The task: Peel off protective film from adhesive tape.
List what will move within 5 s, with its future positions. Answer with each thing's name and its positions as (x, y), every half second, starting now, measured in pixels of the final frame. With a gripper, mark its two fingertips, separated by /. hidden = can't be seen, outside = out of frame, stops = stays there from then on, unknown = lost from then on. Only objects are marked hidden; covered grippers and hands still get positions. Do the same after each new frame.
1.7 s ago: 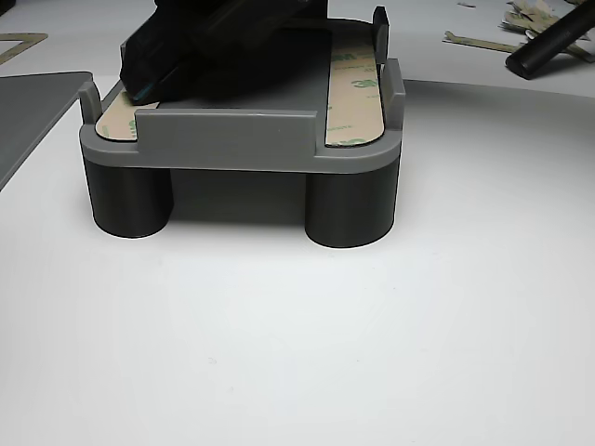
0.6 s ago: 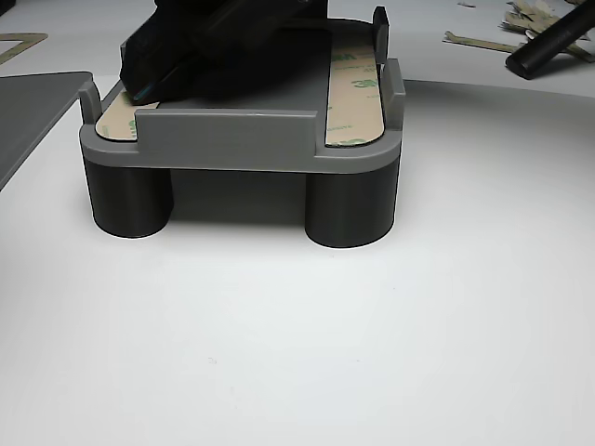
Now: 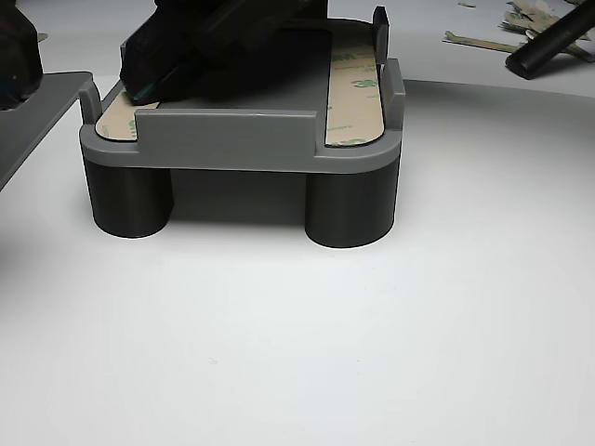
left gripper: (16, 105)/(26, 98) (38, 120)/(49, 112) (60, 135)/(71, 127) (83, 151)/(94, 142) (87, 154)/(99, 145) (92, 157)/(103, 148) (97, 160)/(108, 151) (95, 168)/(106, 158) (96, 167)/(107, 158) (97, 164)/(108, 155) (98, 162)/(109, 152)

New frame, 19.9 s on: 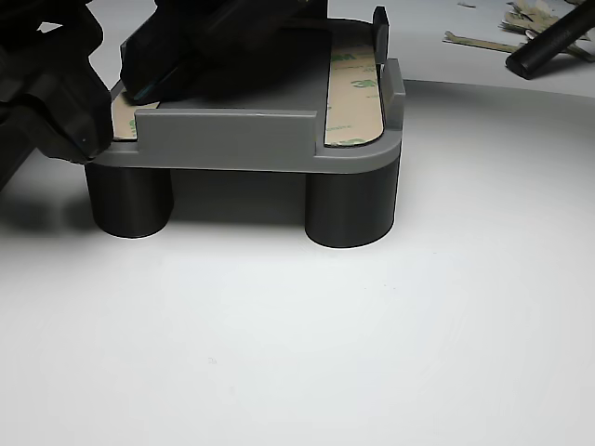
left gripper: (90, 159)/(101, 151) (94, 156)/(105, 148) (98, 154)/(109, 146) (101, 152)/(112, 144) (102, 151)/(113, 143) (101, 149)/(112, 141) (98, 146)/(109, 138) (94, 143)/(105, 136) (95, 141)/(106, 134) (98, 140)/(109, 133) (101, 140)/(112, 133)

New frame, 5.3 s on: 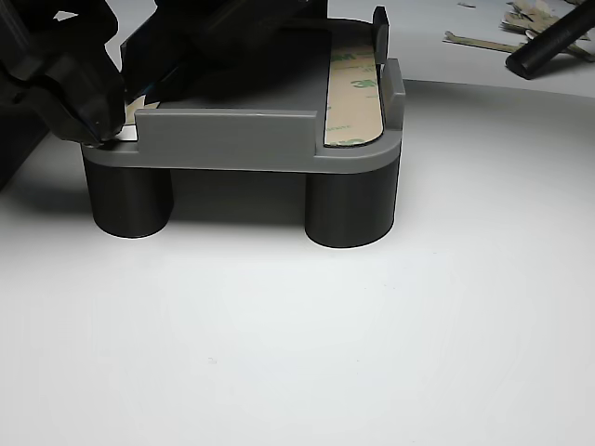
left gripper: (102, 141)/(113, 134) (99, 142)/(110, 134) (97, 142)/(108, 135) (98, 142)/(109, 134) (99, 141)/(110, 134) (94, 136)/(105, 129) (84, 126)/(96, 120) (76, 119)/(88, 113) outside outside outside

